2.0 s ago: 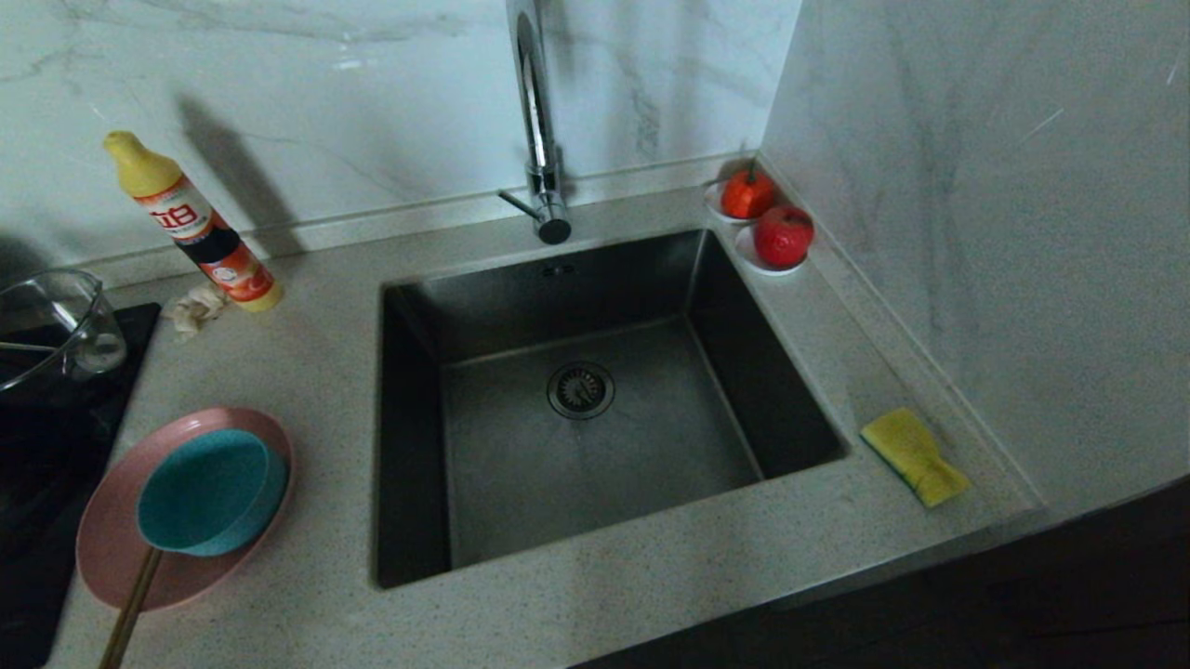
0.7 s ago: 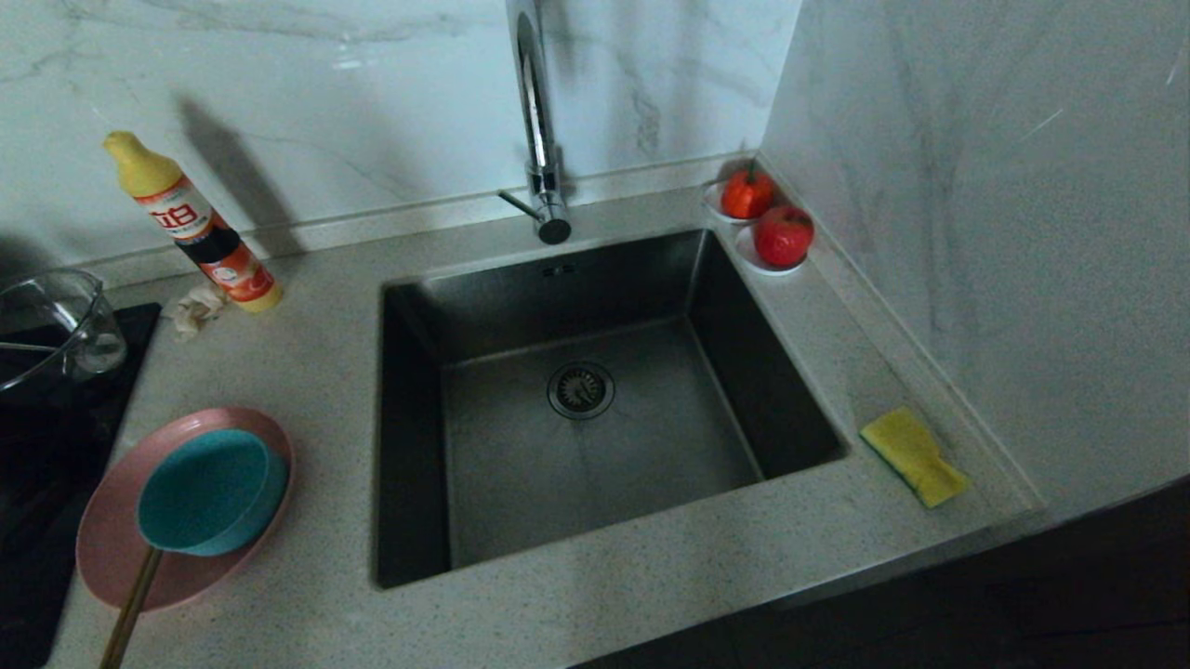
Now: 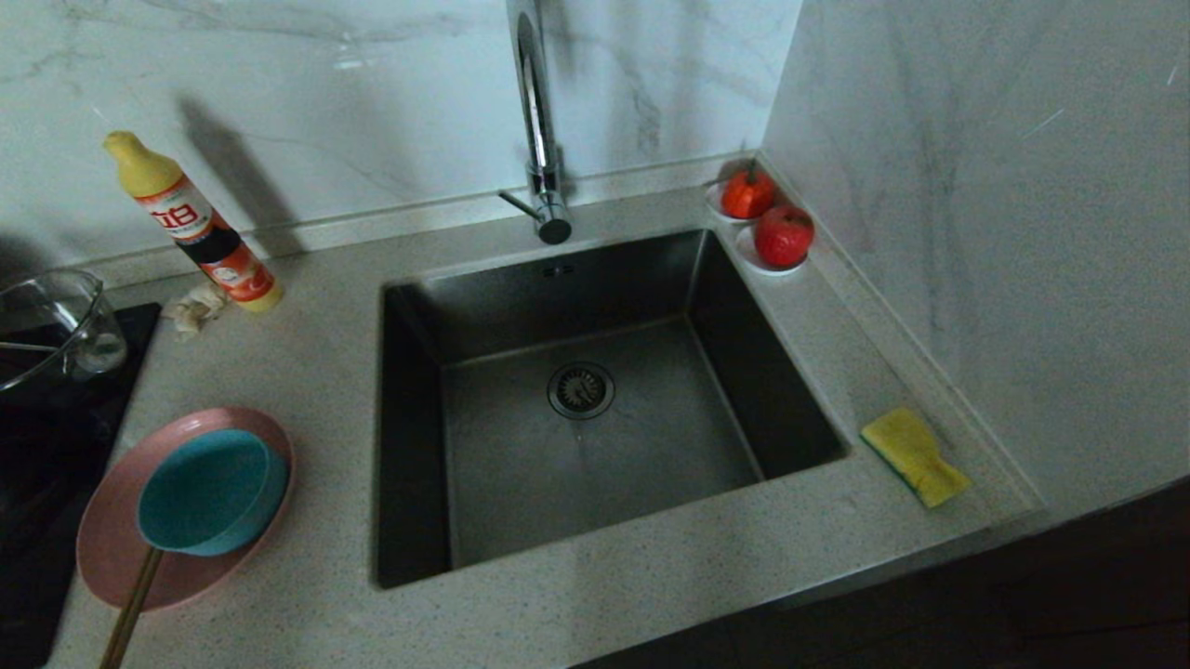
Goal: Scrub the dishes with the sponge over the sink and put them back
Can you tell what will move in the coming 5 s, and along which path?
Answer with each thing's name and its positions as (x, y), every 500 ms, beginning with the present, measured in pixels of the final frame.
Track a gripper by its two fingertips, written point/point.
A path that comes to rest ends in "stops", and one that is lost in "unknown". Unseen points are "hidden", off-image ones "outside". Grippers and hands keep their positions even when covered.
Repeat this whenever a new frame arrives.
robot's left gripper: outside outside (69, 311)/(71, 310) (97, 271)/(99, 271) (160, 308)/(162, 308) (185, 323)/(224, 313) (161, 329)/(233, 295) (185, 323)/(263, 286) (208, 293)/(276, 262) (216, 253)/(254, 238) (211, 261)/(249, 246)

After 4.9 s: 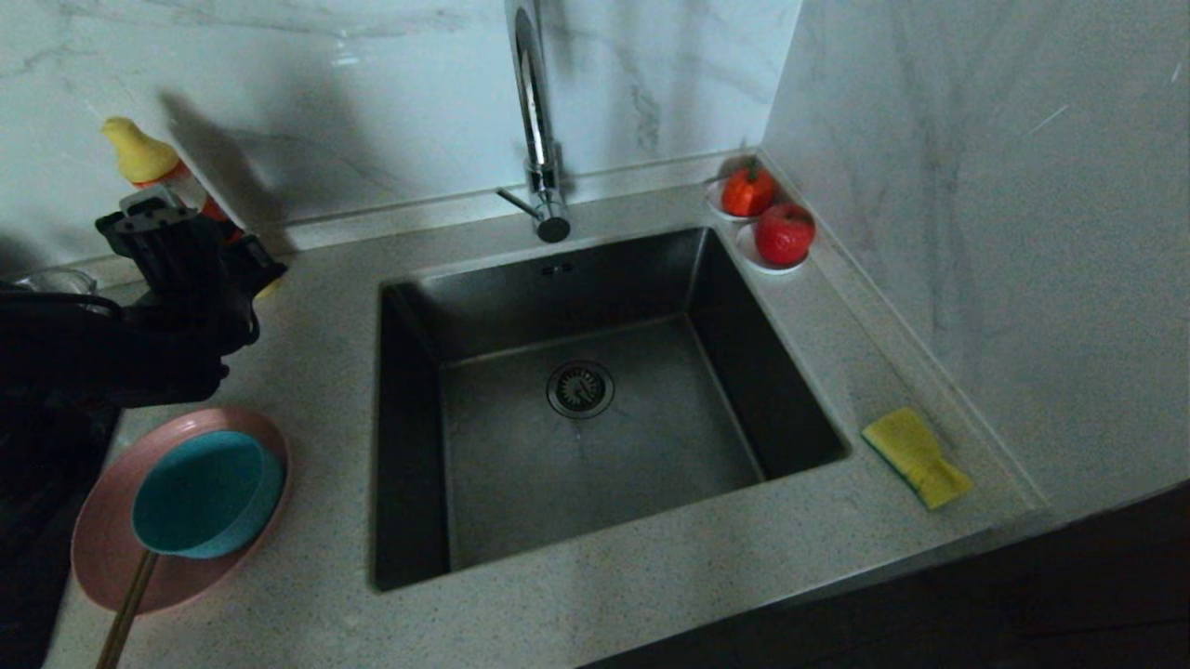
dish soap bottle: (197, 214) (192, 217) (191, 217) (191, 217) (191, 215) (194, 211) (196, 209) (191, 199) (164, 160) hidden hidden
robot's left gripper: (211, 260)/(249, 245) (197, 273)/(257, 251) (185, 263)/(259, 236) (190, 258)/(267, 229) (203, 267)/(278, 238) (211, 264)/(284, 235) (228, 257)/(266, 241) (227, 252)/(263, 237) (201, 212)/(240, 194) (172, 138)/(219, 120) (86, 38)/(152, 20)

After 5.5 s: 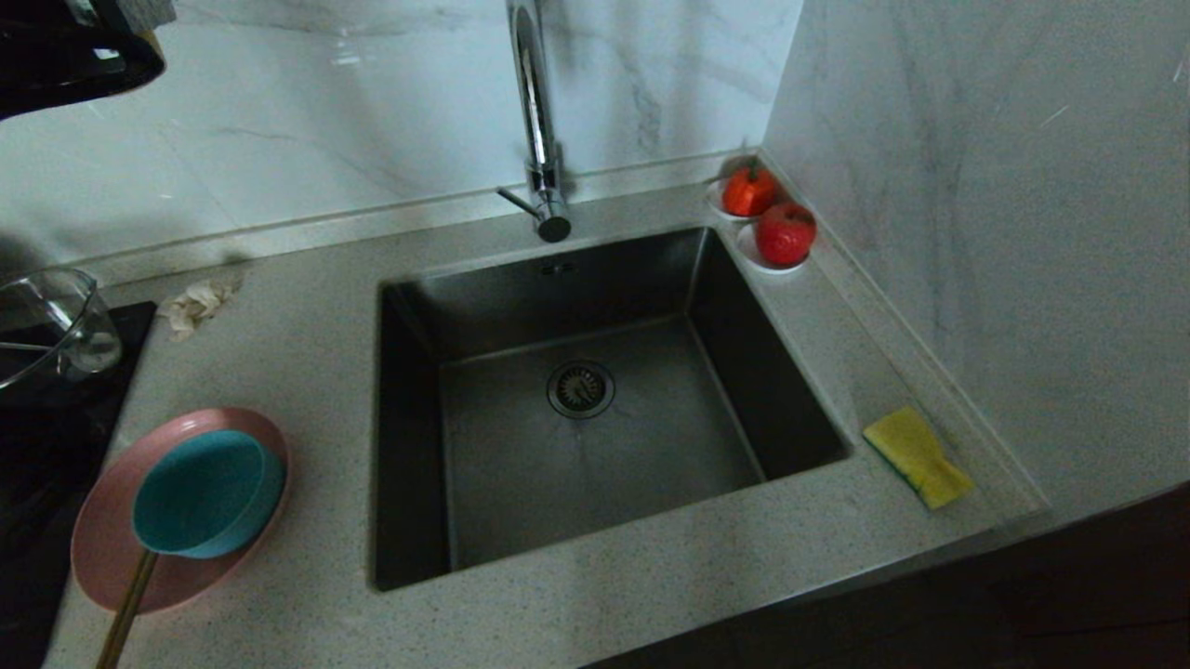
dish soap bottle: hidden hidden (139, 0) (307, 23) (526, 102) (751, 196) (901, 318) (938, 455) (918, 535) (902, 543) (886, 552)
robot's left gripper: (83, 11)/(163, 0) outside/(178, 15) (231, 86)/(304, 121) (390, 167)/(452, 214) (542, 251)/(598, 309) (659, 339)/(710, 403) (751, 421)/(796, 489) (776, 486)/(811, 557) (785, 536)/(815, 604) (801, 539)/(833, 601) (769, 545)/(796, 609)

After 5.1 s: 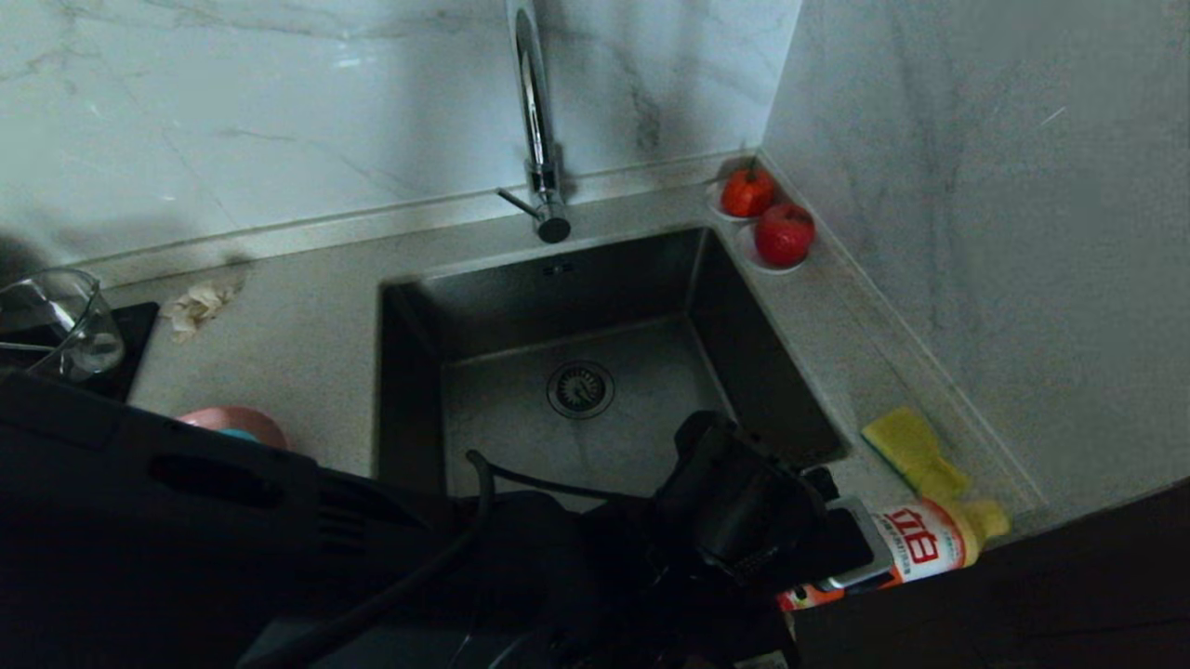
dish soap bottle: (881, 554) (872, 554) (862, 554) (855, 528) (849, 495) (842, 449) (831, 433) (826, 426) (839, 416) (838, 422) (835, 431)
robot's left gripper: (763, 547)/(789, 611) (756, 554)/(779, 620) (750, 542)/(771, 606) (749, 509)/(771, 566) (751, 484)/(773, 536) (754, 442)/(779, 490) (746, 433)/(770, 477) (741, 425)/(765, 469) (753, 410)/(779, 456) (757, 415)/(783, 462) (757, 420)/(783, 467)

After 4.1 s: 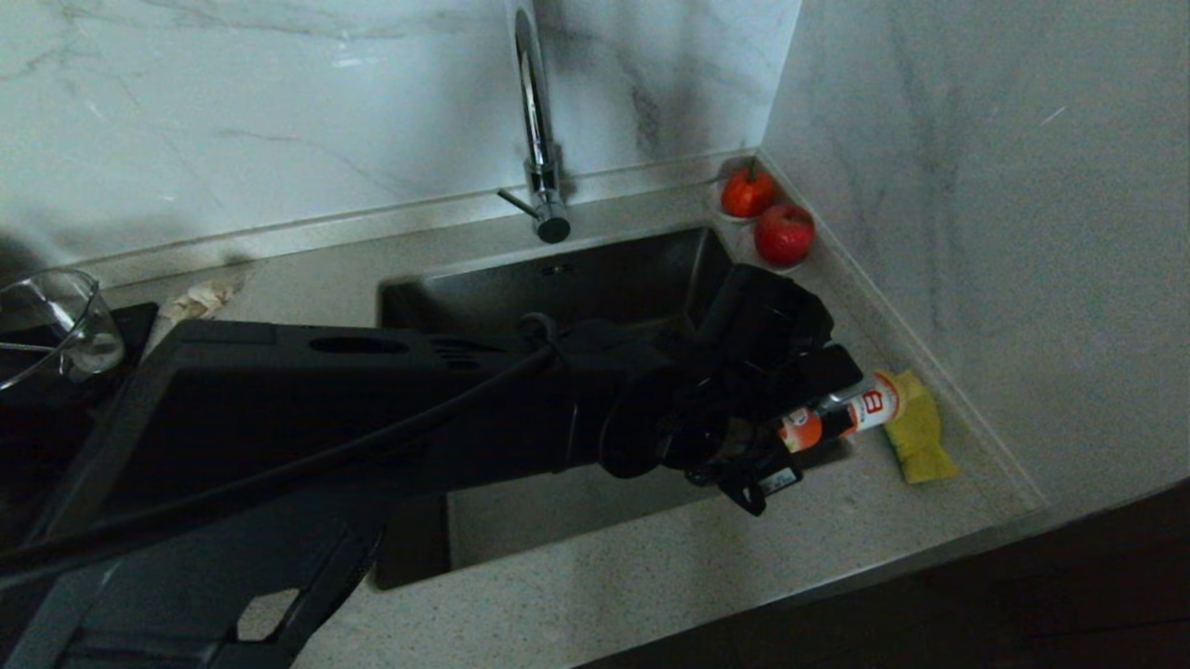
dish soap bottle: (840, 414) (838, 423) (835, 433) (835, 437) (845, 447) (850, 455) (857, 429) (871, 380) (865, 270) (840, 107) (826, 9)
robot's left gripper: (755, 410)/(781, 456) (757, 416)/(782, 463) (756, 420)/(782, 467) (748, 426)/(774, 476) (763, 429)/(789, 479) (761, 454)/(786, 505) (778, 419)/(808, 468) (792, 395)/(832, 438) (793, 355)/(843, 390) (768, 230)/(836, 255) (680, 51)/(770, 55)

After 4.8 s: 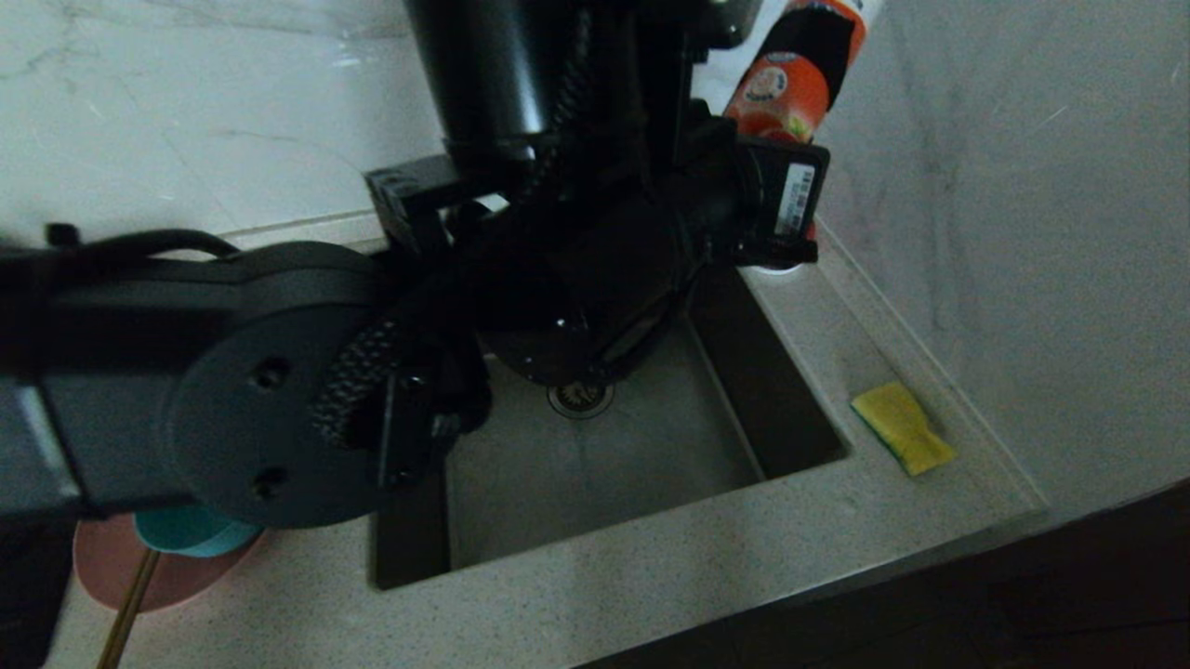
dish soap bottle: (826, 9) hidden hidden hidden hidden hidden (80, 0) (100, 0) (122, 17) (155, 55) (185, 88)
robot's left gripper: (727, 134)/(807, 148) outside outside outside outside (36, 93)/(110, 69) (100, 95)/(165, 75) (108, 89)/(172, 72) (139, 130)/(198, 117) (169, 150)/(223, 138) (203, 176)/(253, 165)

